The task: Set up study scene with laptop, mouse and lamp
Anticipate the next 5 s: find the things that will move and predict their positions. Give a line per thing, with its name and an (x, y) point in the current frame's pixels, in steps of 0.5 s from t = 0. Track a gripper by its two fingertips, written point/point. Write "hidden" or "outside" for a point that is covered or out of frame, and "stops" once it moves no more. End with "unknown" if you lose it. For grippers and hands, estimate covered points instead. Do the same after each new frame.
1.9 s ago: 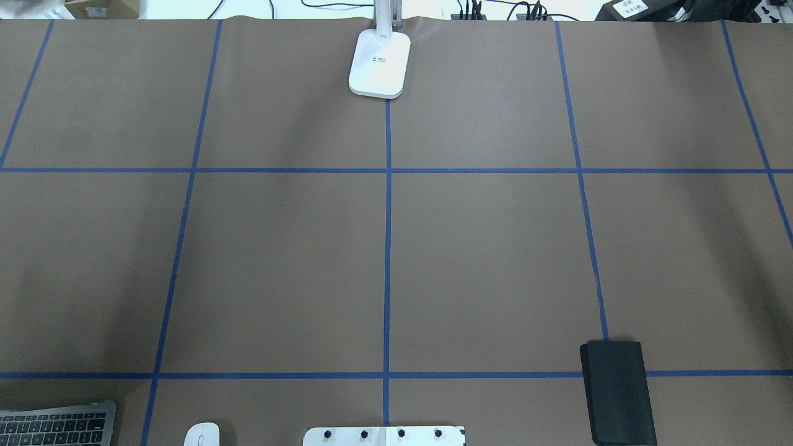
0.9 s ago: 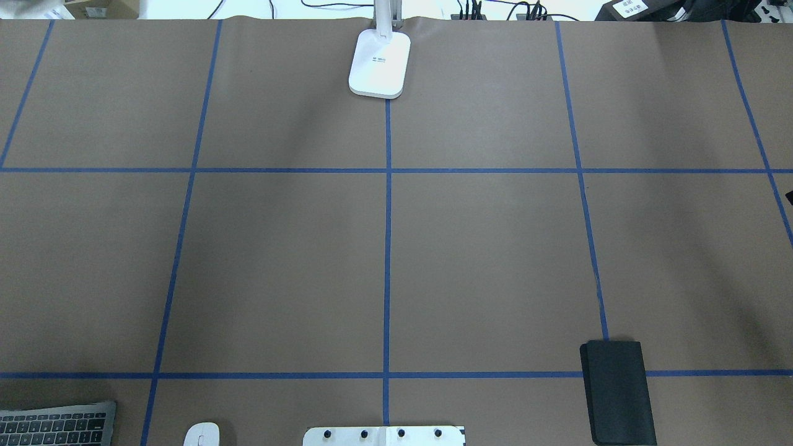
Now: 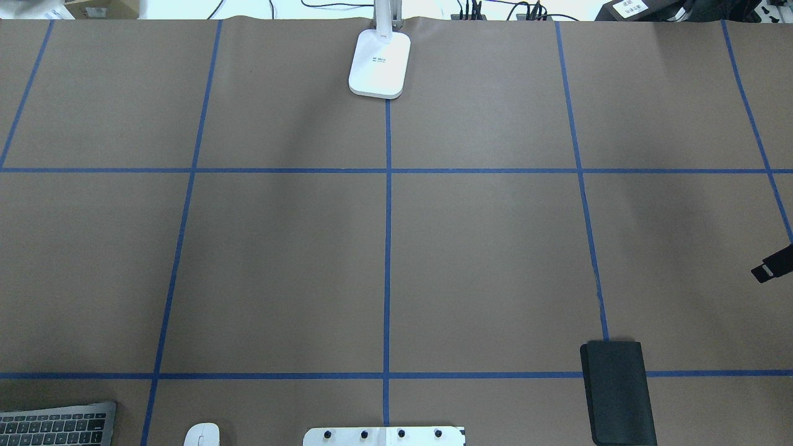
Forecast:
robot's left gripper: outside outside outside (7, 358)/outside (19, 365)/(2, 429) (8, 365)/outside outside outside outside outside outside

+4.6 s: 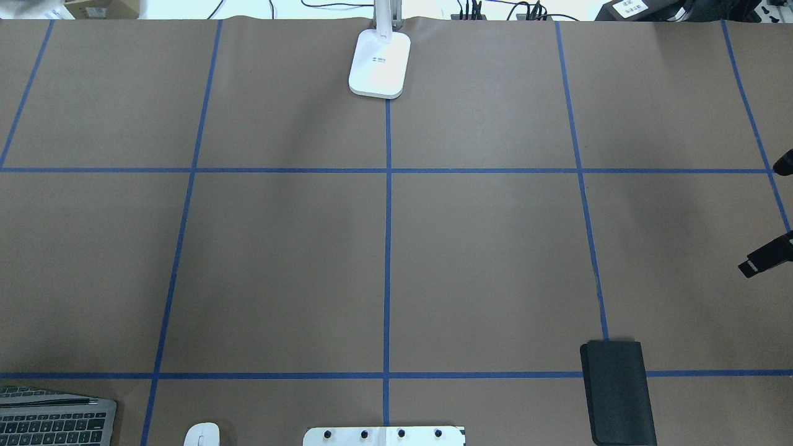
grey open laptop: (55, 420) (52, 419) (52, 416) (50, 407) (47, 396) (76, 358) (106, 318) (148, 272) (189, 225) (218, 201) (243, 190)
robot's left gripper: outside outside outside outside outside outside (52, 247)/(52, 251) (124, 191)/(124, 194) (180, 147)/(180, 150) (228, 117)/(228, 120) (270, 108)/(270, 111)
robot's right gripper: (746, 272)/(788, 254) (746, 271)/(787, 254) (741, 267)/(783, 250) (736, 262)/(778, 244) (723, 250)/(767, 237) (716, 246)/(761, 236) (714, 247)/(759, 237) (713, 245)/(757, 235) (704, 244)/(747, 236) stops

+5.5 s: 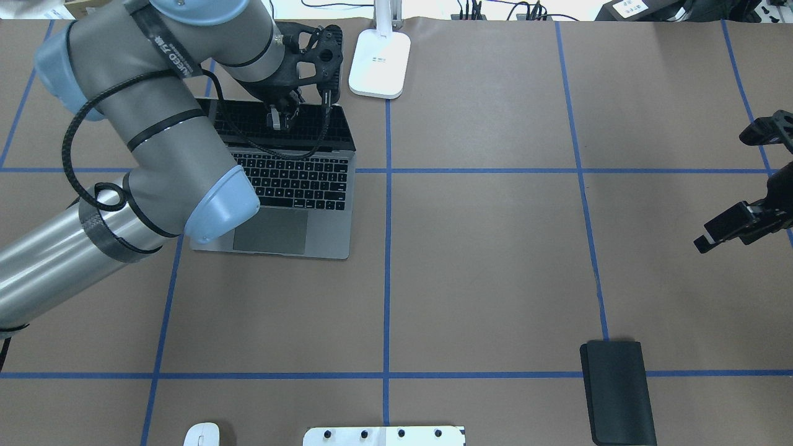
robot's left gripper: (300, 107)/(300, 110) (303, 106)/(303, 108) (307, 103)/(306, 106) (308, 96)/(307, 110) (306, 77)/(303, 121) (279, 107)/(280, 157) (234, 170)/(252, 215) (144, 235)/(179, 268) (121, 253)/(165, 276) (119, 258)/(164, 280) (115, 260)/(160, 283)
robot's right gripper: (700, 248)/(741, 240) (700, 248)/(741, 241) (699, 248)/(740, 241) (698, 248)/(739, 240) (696, 246)/(737, 239) (682, 251)/(721, 244) (655, 284)/(693, 277) (673, 320)/(711, 313) (645, 340)/(684, 339) (630, 355)/(670, 356) (623, 386)/(663, 384)

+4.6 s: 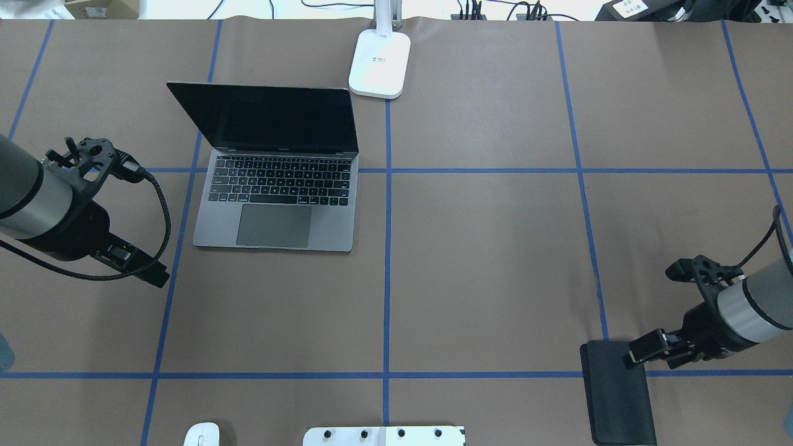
robot's left gripper: (119, 258)/(164, 281) (114, 261)/(159, 283) (113, 261)/(158, 285) (113, 262)/(157, 285) (109, 264)/(154, 287) (107, 264)/(152, 287) stops
robot's right gripper: (627, 362)/(668, 362) (623, 389)/(663, 387) (625, 396)/(662, 393) (624, 397)/(660, 393) (623, 397)/(655, 393) (626, 399)/(658, 395) (628, 400)/(659, 396) (629, 401)/(658, 398) (630, 405)/(658, 401) (635, 406)/(655, 403) (638, 407)/(656, 404)

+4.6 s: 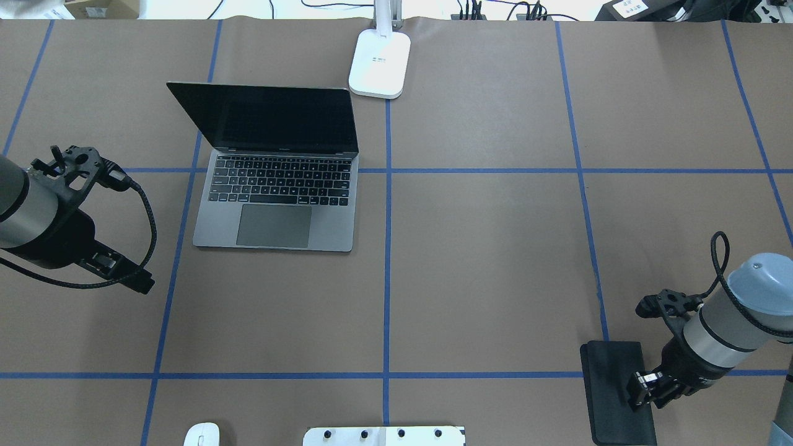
black mouse pad: (618, 393) (618, 393) (618, 393) (618, 393) (617, 392) (616, 391) (611, 375) (614, 343) (609, 291) (582, 227) (523, 167)
robot's left gripper: (103, 264)/(148, 287) (102, 264)/(148, 287) (102, 264)/(148, 287) (101, 265)/(146, 288) (100, 265)/(146, 288) (100, 265)/(145, 288) (100, 265)/(145, 288) (92, 268)/(138, 291) (80, 272)/(127, 295) (76, 275)/(123, 297) (73, 277)/(123, 296)
robot's right gripper: (636, 406)/(655, 403) (638, 407)/(656, 405) (640, 409)/(659, 406) (644, 409)/(656, 407) (646, 408)/(650, 407) (645, 405)/(646, 405) (641, 393)/(642, 392) (642, 353)/(643, 353) (633, 295)/(635, 295) (596, 226)/(598, 225) (538, 176)/(540, 175)

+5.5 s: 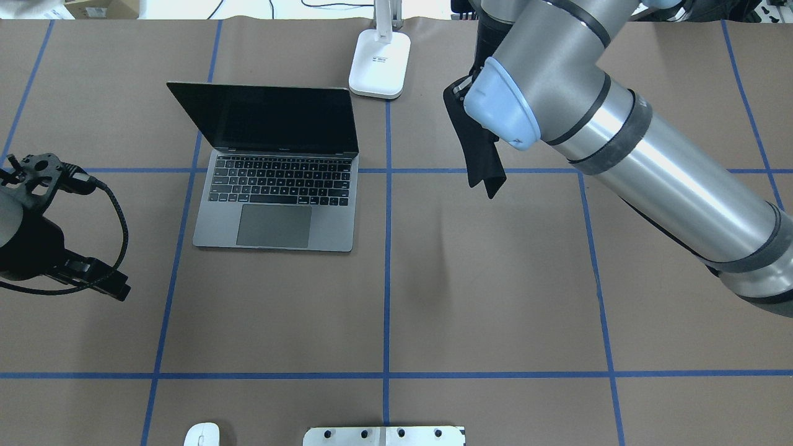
black mouse pad: (477, 134) (464, 192) (460, 213) stops
robot's left gripper: (73, 279)/(124, 294) (72, 279)/(124, 294) (70, 281)/(124, 293) (83, 299)/(140, 302) (120, 355)/(178, 351) (135, 413)/(195, 408) outside/(203, 444) outside outside stops
robot's right gripper: (491, 140)/(493, 140) (485, 138)/(491, 137) (469, 138)/(520, 127) (504, 146)/(554, 130) (535, 137)/(584, 122) (555, 139)/(604, 126) (576, 142)/(625, 129) (578, 142)/(627, 130) (576, 142)/(625, 129) (567, 149)/(616, 135) (561, 154)/(610, 139)

